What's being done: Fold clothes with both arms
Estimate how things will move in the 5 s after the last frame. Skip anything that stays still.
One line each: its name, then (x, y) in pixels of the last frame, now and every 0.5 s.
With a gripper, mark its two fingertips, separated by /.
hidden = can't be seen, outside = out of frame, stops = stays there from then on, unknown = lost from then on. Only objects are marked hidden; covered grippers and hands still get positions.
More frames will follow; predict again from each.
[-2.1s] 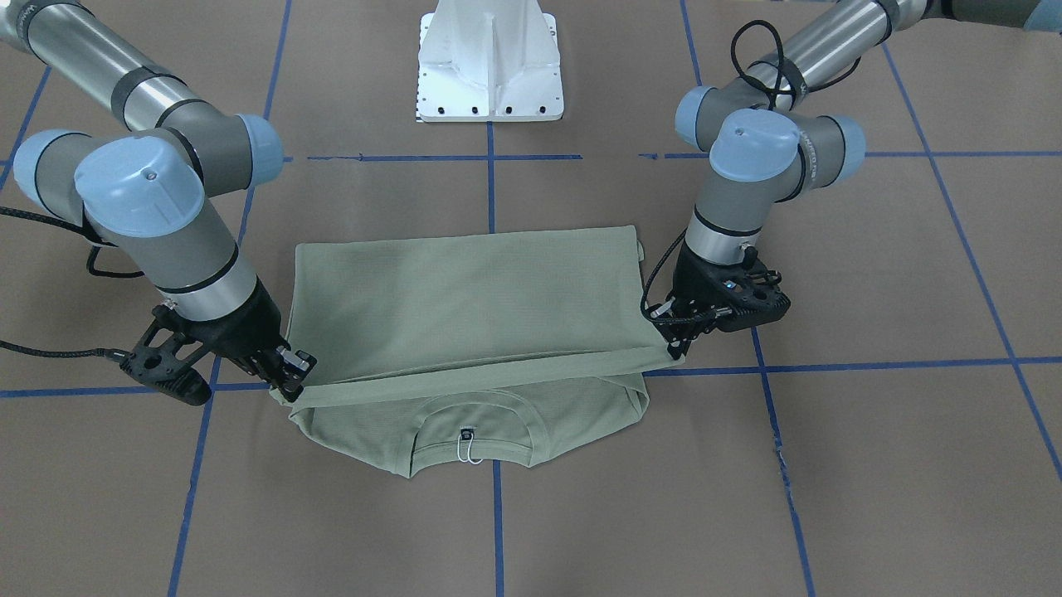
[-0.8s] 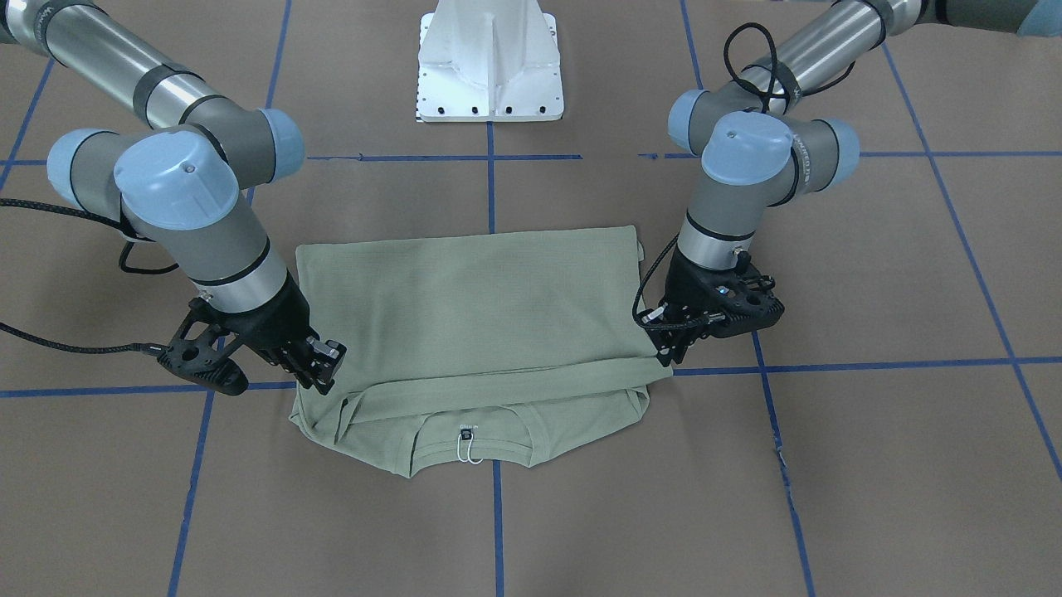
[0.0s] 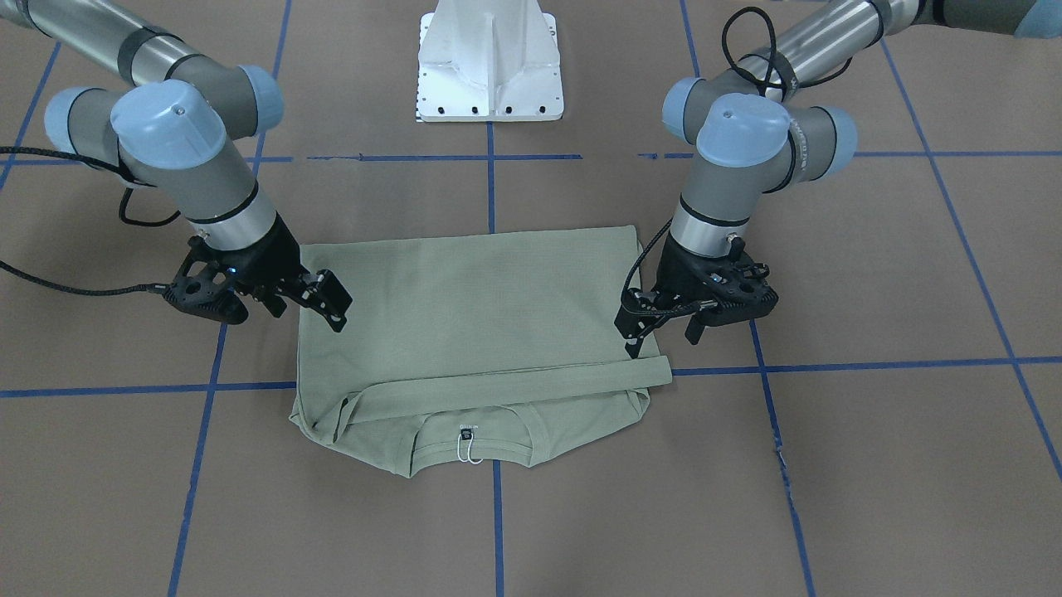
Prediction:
olive green shirt: (471, 343) (471, 343) (471, 343) (471, 342) (471, 342) (434, 304) (398, 266) (388, 248) (378, 231) stops
robot's left gripper: (687, 342)/(632, 354) (682, 327)/(625, 338) (680, 324)/(622, 334) (679, 323)/(622, 333) (677, 322)/(620, 332) (676, 320)/(618, 330) (676, 320)/(618, 330) (673, 318)/(615, 327) (631, 286)/(576, 292) (575, 215)/(528, 223) (568, 199)/(526, 211)
robot's right gripper: (340, 328)/(285, 314) (323, 273)/(271, 262) (324, 267)/(292, 260) (310, 263)/(310, 263) (299, 245)/(298, 245) (285, 189)/(285, 189) (295, 100)/(295, 100) (309, 61)/(293, 59) (341, 95)/(293, 90) (349, 115)/(300, 113) (351, 117)/(303, 116)

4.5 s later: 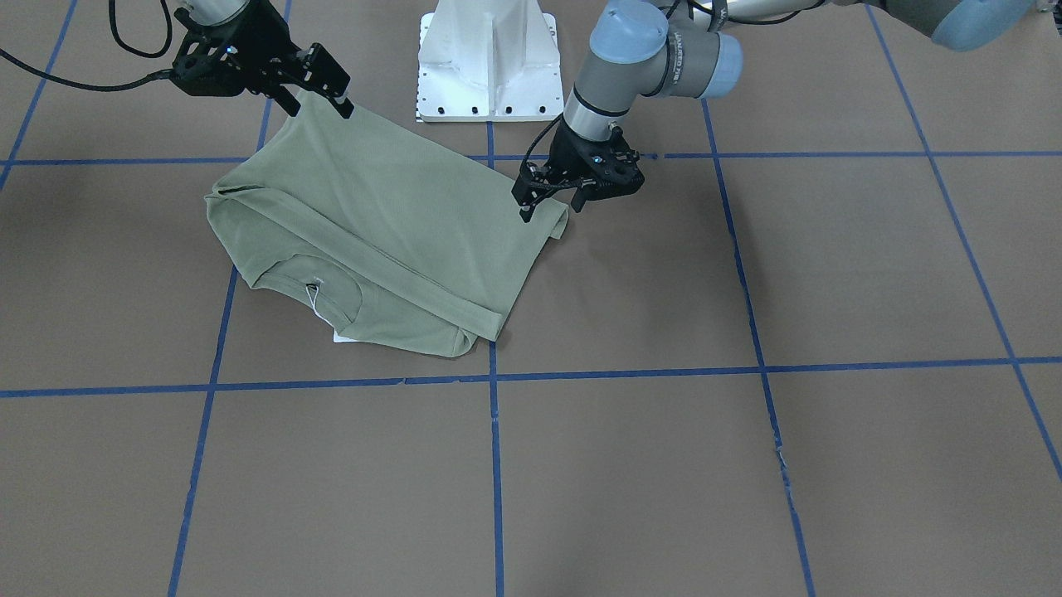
olive green shirt: (378, 231) (378, 231) (378, 231) (385, 236) (394, 243) (447, 270) (474, 308) (491, 349) (499, 367) stops
robot's left gripper: (573, 212)/(526, 220) (569, 200)/(527, 211) (569, 201)/(532, 212) (555, 204)/(539, 209) (557, 222)/(554, 222) (612, 291)/(609, 292) (628, 376)/(625, 377) (609, 466)/(606, 467) (621, 506)/(589, 512) (690, 485)/(626, 497) (710, 395)/(644, 401)
robot's right gripper: (349, 115)/(301, 113) (352, 117)/(303, 116) (357, 121)/(308, 120) (356, 123)/(307, 122) (354, 129)/(305, 127) (354, 133)/(305, 130) (356, 133)/(307, 131) (354, 141)/(305, 138) (357, 144)/(308, 141) (379, 175)/(327, 173) (411, 204)/(353, 205)

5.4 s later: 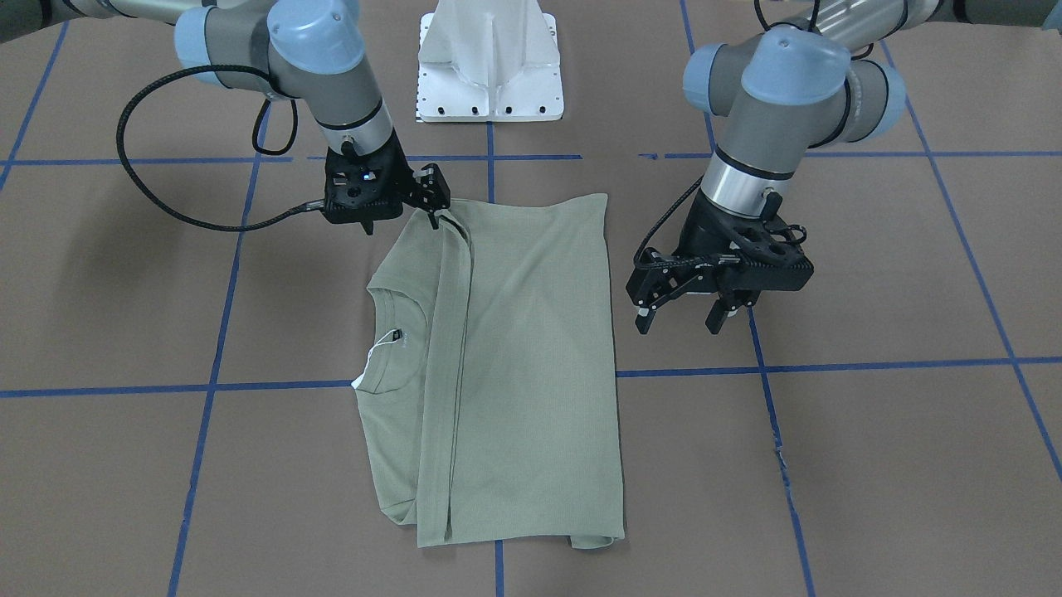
robot's left gripper: (708, 333)/(643, 332) (702, 322)/(639, 320) (696, 320)/(633, 319) (701, 318)/(640, 317) (700, 318)/(638, 317) (698, 318)/(637, 317) (694, 317)/(633, 317) stops
robot's right gripper: (434, 224)/(375, 230) (468, 222)/(411, 237) (482, 226)/(431, 247) (482, 233)/(446, 251) (478, 236)/(454, 249) (474, 237)/(455, 248) (455, 235)/(455, 236) (424, 231)/(424, 231) (414, 222)/(398, 230) (437, 212)/(387, 238) (468, 239)/(425, 261)

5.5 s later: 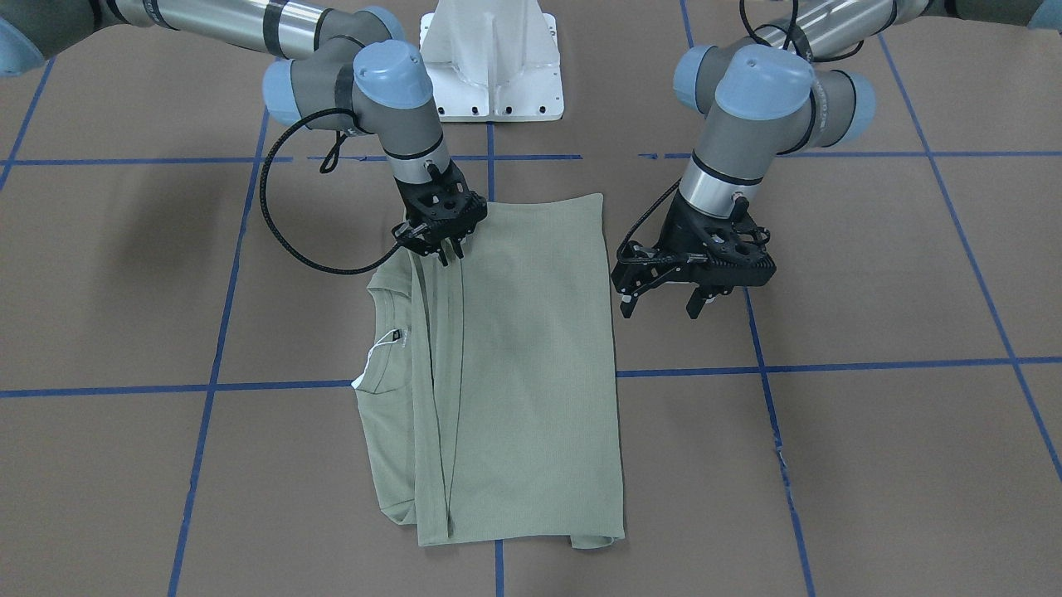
robot's right gripper: (459, 256)/(445, 263) (464, 247)/(450, 255) (458, 248)/(453, 251) (451, 247)/(451, 247) (415, 238)/(415, 238) (408, 239)/(404, 241) (433, 252)/(390, 271) (462, 326)/(403, 346) (439, 362)/(379, 381) (438, 360)/(379, 379) (443, 355)/(385, 373)

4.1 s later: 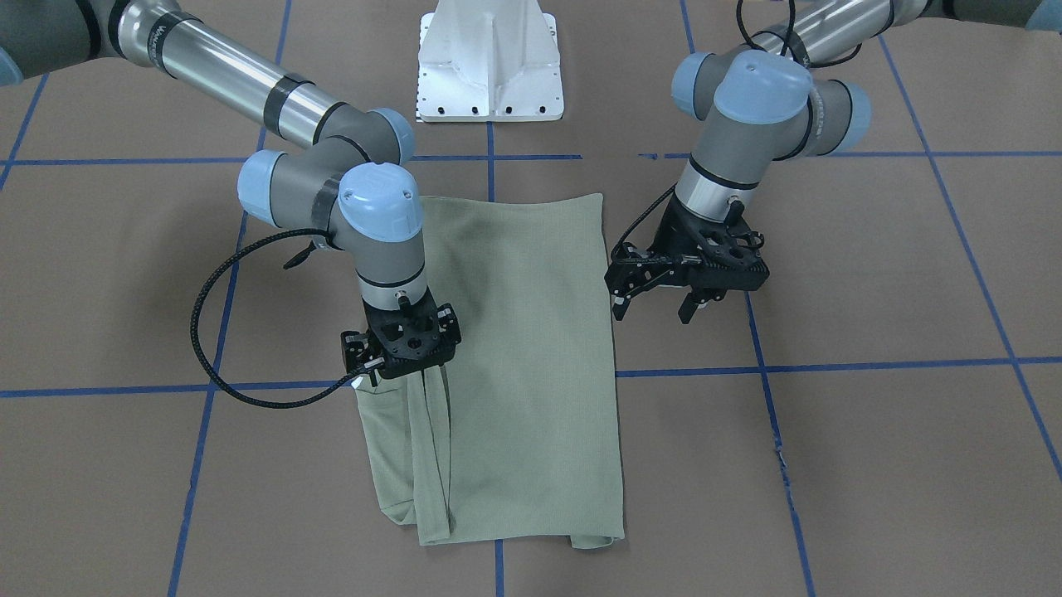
olive green shirt: (498, 368) (498, 368) (498, 368) (493, 369) (483, 370) stops
robot's right gripper: (437, 363)/(377, 381) (440, 359)/(381, 377) (443, 354)/(385, 373) (429, 359)/(371, 377) (380, 371)/(321, 390) (377, 371)/(315, 392) (392, 390)/(329, 412) (405, 439)/(341, 460) (416, 458)/(352, 480) (410, 460)/(346, 483) (377, 476)/(311, 499)

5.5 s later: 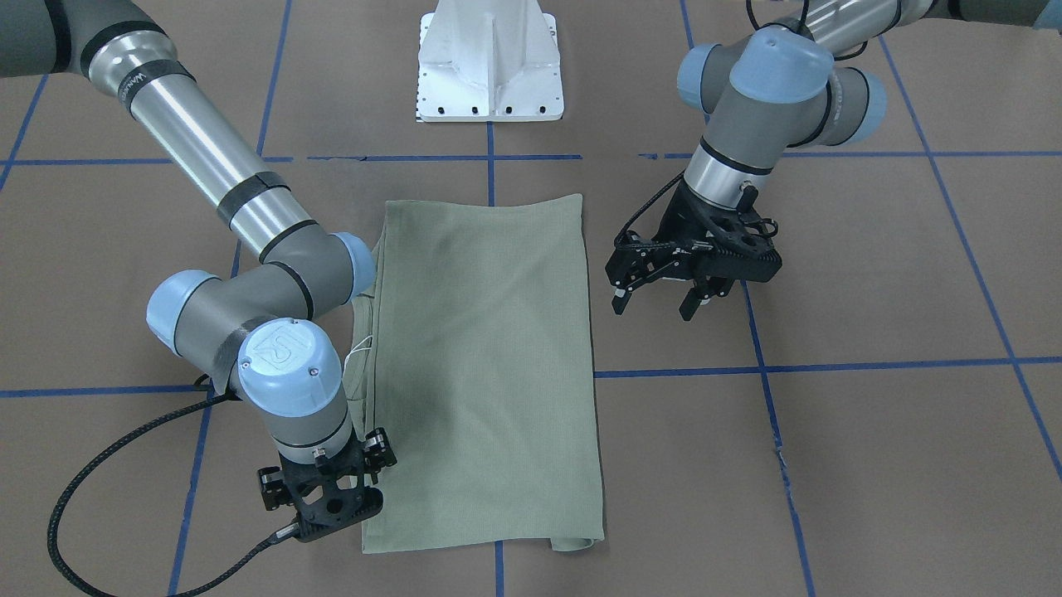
robot's left gripper: (680, 318)/(618, 311) (660, 293)/(602, 289) (603, 225)/(553, 225) (591, 206)/(544, 209) (598, 206)/(551, 212) (595, 207)/(549, 214) (590, 207)/(548, 213) (575, 209)/(553, 212) (577, 211)/(556, 214) (576, 211)/(556, 214) (567, 210)/(559, 211)
robot's right gripper: (370, 478)/(302, 504) (389, 425)/(321, 449) (400, 327)/(336, 344) (417, 265)/(353, 274) (417, 248)/(353, 257) stops

